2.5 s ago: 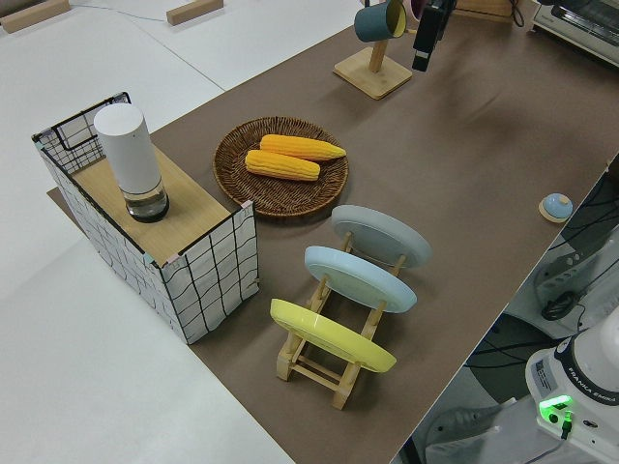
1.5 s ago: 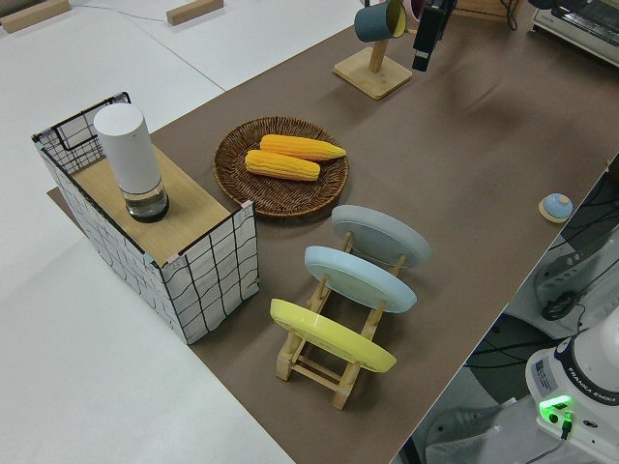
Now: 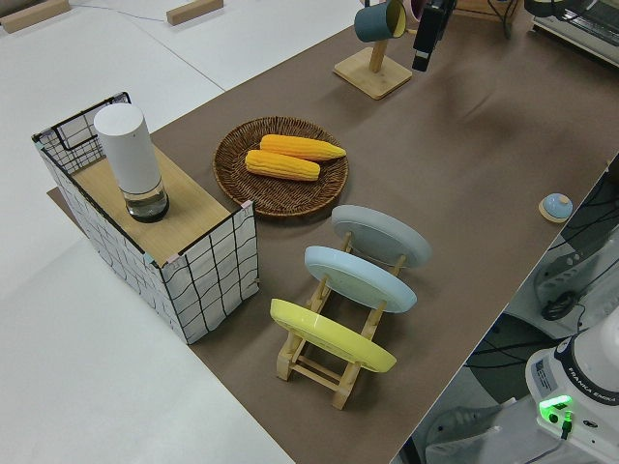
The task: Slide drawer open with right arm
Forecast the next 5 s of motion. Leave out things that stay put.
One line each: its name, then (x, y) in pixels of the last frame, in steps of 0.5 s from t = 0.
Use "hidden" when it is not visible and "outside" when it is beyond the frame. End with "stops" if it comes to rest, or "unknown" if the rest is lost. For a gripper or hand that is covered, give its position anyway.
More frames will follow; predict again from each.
wooden drawer: hidden hidden (485, 3) (496, 4) stops

